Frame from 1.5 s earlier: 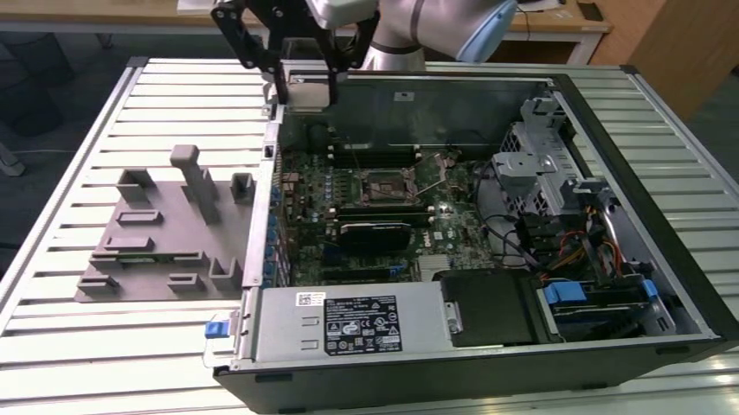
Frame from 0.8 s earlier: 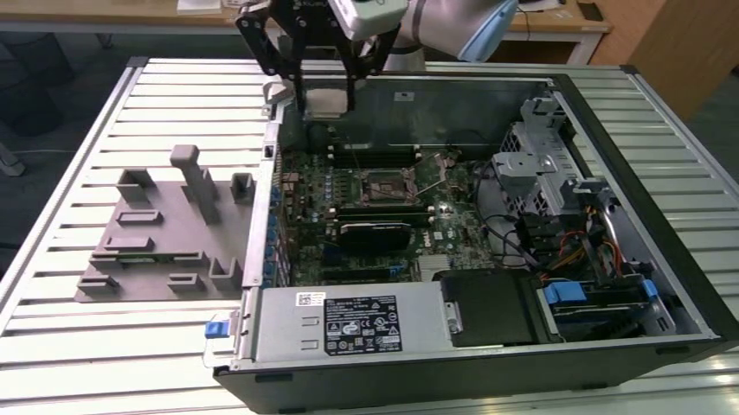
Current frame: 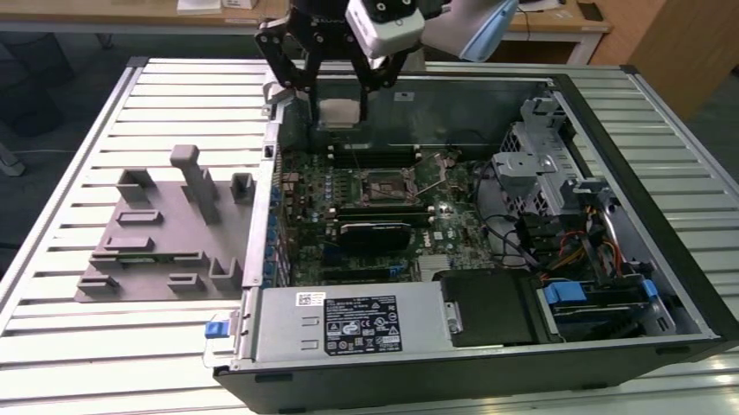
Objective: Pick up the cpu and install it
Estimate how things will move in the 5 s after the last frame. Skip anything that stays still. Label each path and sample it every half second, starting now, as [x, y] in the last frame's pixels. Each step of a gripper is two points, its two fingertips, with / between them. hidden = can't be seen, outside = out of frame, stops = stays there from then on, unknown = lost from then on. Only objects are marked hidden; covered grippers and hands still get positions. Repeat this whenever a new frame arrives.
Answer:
silver CPU chip: [339, 112] [345, 117] [350, 122] [355, 126] [360, 131] [363, 135] [365, 139] [368, 143] [370, 147] [373, 150] [374, 154]
gripper: [361, 124]/[321, 124] [366, 129]/[327, 129] [371, 134]/[333, 134] [376, 138]/[338, 138] [379, 143]/[342, 143] [382, 146]/[345, 147] [384, 150]/[347, 150] [386, 154]/[350, 154] [388, 158]/[353, 158] [390, 161]/[355, 161] [392, 164]/[357, 164]

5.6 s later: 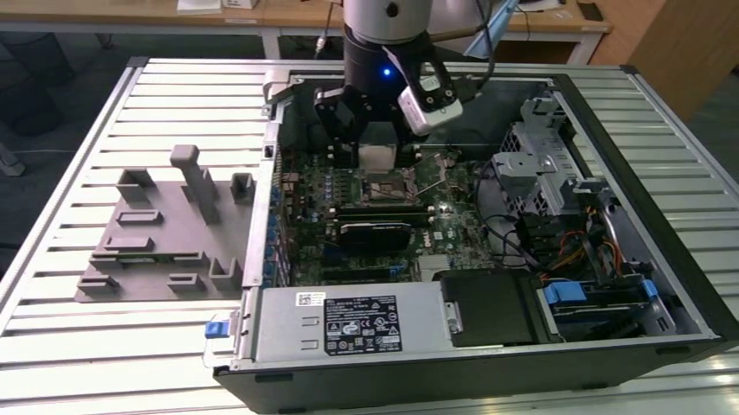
silver CPU chip: [376, 158] [378, 160] [379, 162] [380, 164] [381, 164] [382, 164] [384, 164] [386, 165] stops
gripper: [393, 168]/[359, 168] [394, 171]/[360, 171] [395, 172]/[362, 172] [396, 174]/[363, 174] [396, 173]/[364, 173] [397, 172]/[365, 172] [399, 172]/[367, 172] [400, 173]/[369, 173] stops

